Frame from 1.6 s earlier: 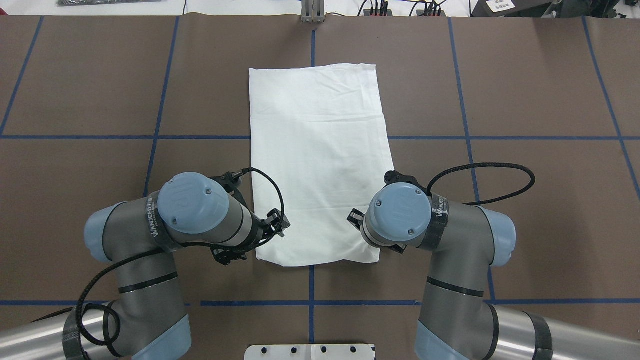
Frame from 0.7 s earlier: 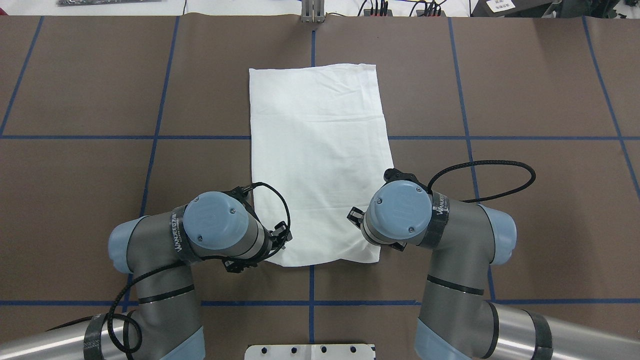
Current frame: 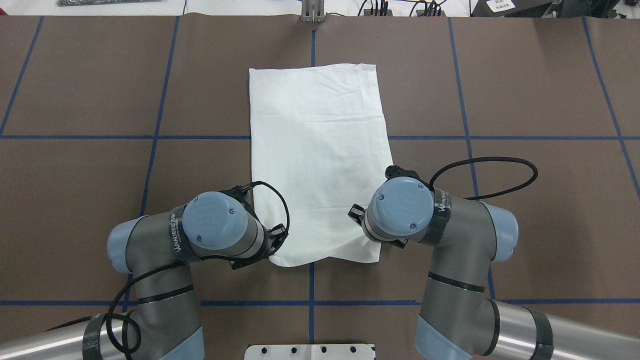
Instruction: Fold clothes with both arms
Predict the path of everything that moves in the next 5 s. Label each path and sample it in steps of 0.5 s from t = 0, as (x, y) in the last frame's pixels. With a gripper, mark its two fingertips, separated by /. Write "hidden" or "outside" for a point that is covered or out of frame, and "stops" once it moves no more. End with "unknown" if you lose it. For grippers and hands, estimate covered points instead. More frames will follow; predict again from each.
white printed T-shirt: (318, 166) (316, 175) (313, 188) (308, 215) (304, 225) (303, 201) (302, 190) (296, 181) (291, 174) stops
robot's left gripper: (263, 256)/(274, 249) (269, 254)/(271, 253) (266, 281)/(269, 280) (257, 318)/(260, 317) (252, 293)/(255, 292) (235, 220)/(238, 219) (231, 176)/(234, 175) (232, 143)/(234, 142) (235, 131)/(237, 130) (231, 122)/(238, 119) (204, 104)/(235, 88)
robot's right gripper: (372, 231)/(373, 232) (370, 232)/(371, 232) (369, 261)/(370, 262) (373, 300)/(375, 301) (368, 265)/(370, 266) (359, 211)/(360, 212) (341, 172)/(343, 172) (345, 151)/(347, 152) (331, 135)/(332, 135) (332, 124)/(334, 125) (324, 109)/(351, 121)

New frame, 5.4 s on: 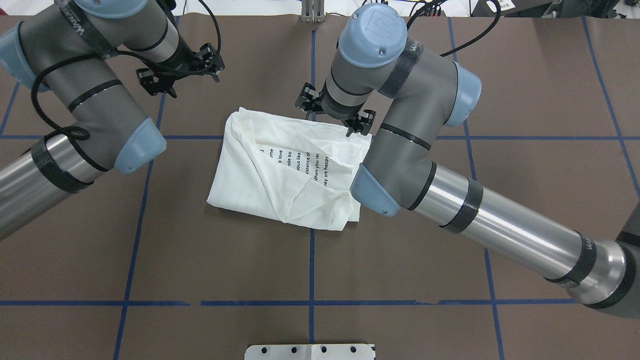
white printed T-shirt: (290, 169) (290, 169) (290, 169) (290, 169) (290, 169) (290, 169) (291, 168) (296, 165) (300, 161) stops
robot's left gripper: (177, 94)/(215, 80) (147, 89)/(188, 80) (142, 89)/(183, 81) (136, 90)/(177, 82) (134, 91)/(175, 83) (133, 92)/(174, 83) (135, 90)/(176, 81) (139, 87)/(180, 78) (143, 85)/(184, 75) (144, 84)/(185, 74) (130, 72)/(173, 66)
robot's right gripper: (310, 117)/(347, 133) (287, 158)/(326, 165) (271, 194)/(309, 183) (269, 212)/(297, 198) (270, 217)/(292, 205) (280, 209)/(281, 209) (295, 170)/(295, 170) (330, 132)/(331, 131) (347, 119)/(347, 119) (344, 113)/(364, 104) (382, 87)/(416, 74)

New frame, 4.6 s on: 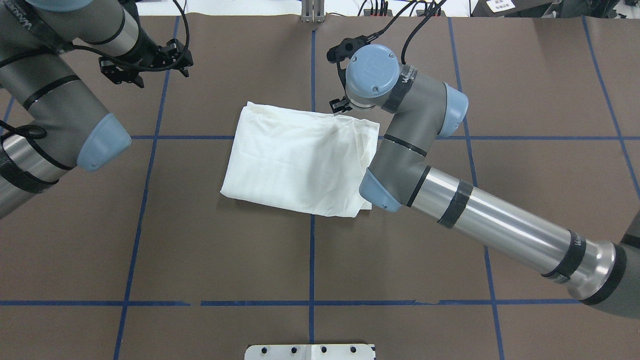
robot's left gripper: (144, 83)/(185, 74) (118, 66)/(161, 61) (23, 49)/(70, 54) outside outside outside outside outside outside outside outside
robot's right gripper: (347, 109)/(372, 98) (403, 79)/(437, 66) (535, 68)/(568, 55) outside outside outside outside outside stops

